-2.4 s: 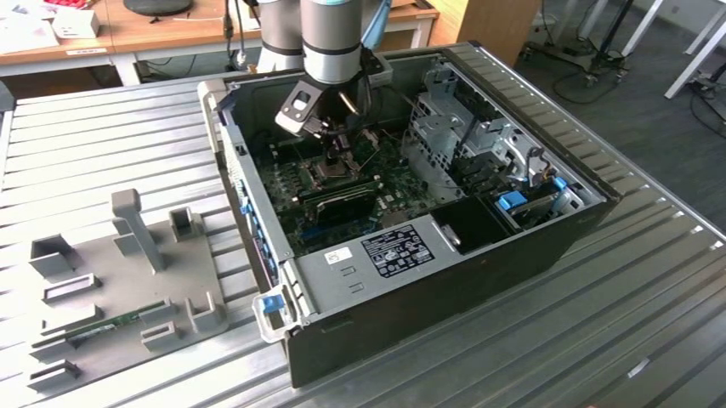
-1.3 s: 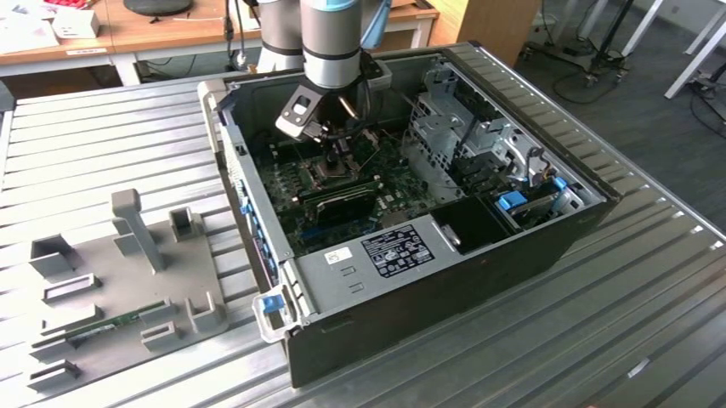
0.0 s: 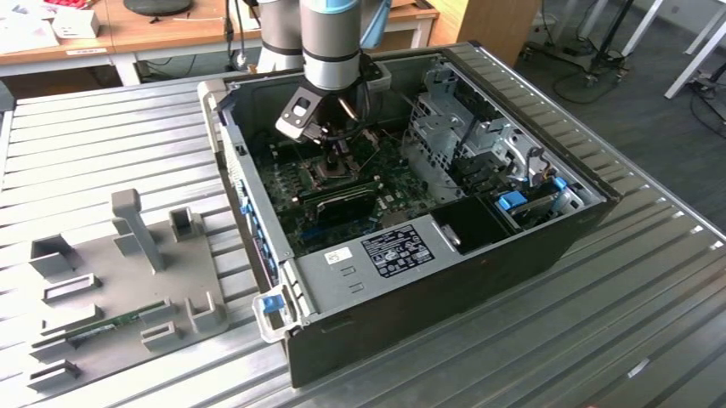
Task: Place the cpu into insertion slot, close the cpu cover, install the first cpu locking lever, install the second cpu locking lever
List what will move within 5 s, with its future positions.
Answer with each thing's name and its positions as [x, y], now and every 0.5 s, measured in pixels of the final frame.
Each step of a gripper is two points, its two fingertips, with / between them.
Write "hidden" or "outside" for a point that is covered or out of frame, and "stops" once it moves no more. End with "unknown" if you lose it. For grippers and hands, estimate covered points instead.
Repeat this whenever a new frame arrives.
gripper: [334, 167]/[334, 167] [334, 167]/[334, 167] [334, 164]/[334, 164] [335, 160]/[335, 160] [335, 155]/[335, 155] [335, 149]/[335, 148] [335, 143]/[335, 143] [335, 139]/[335, 139] stops

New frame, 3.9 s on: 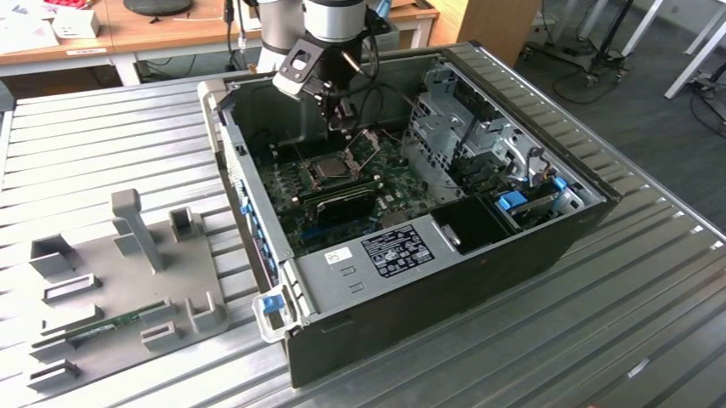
gripper: [335, 137]/[335, 137] [335, 137]/[335, 137] [338, 137]/[338, 137] [344, 135]/[344, 135] [350, 134]/[350, 133] [356, 132]/[356, 132] [362, 130]/[362, 130] [368, 129]/[368, 129] [374, 127]/[374, 127] stops

